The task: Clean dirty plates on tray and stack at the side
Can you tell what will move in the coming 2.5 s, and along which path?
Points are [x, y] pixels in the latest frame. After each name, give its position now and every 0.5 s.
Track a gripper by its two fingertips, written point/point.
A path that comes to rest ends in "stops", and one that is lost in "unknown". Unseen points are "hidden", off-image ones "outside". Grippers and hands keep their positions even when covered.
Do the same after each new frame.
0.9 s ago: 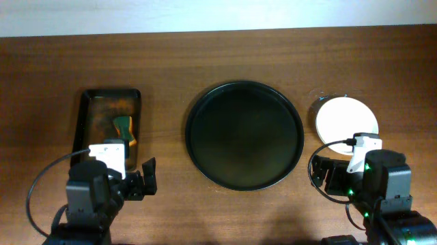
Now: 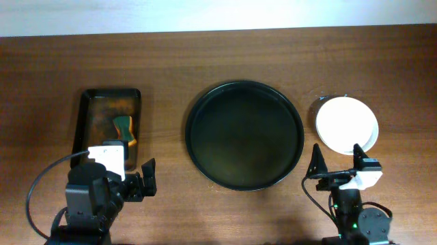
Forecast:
robot's right gripper: [317, 145]/[354, 145] [309, 147]/[346, 144] [307, 150]/[343, 147] stops

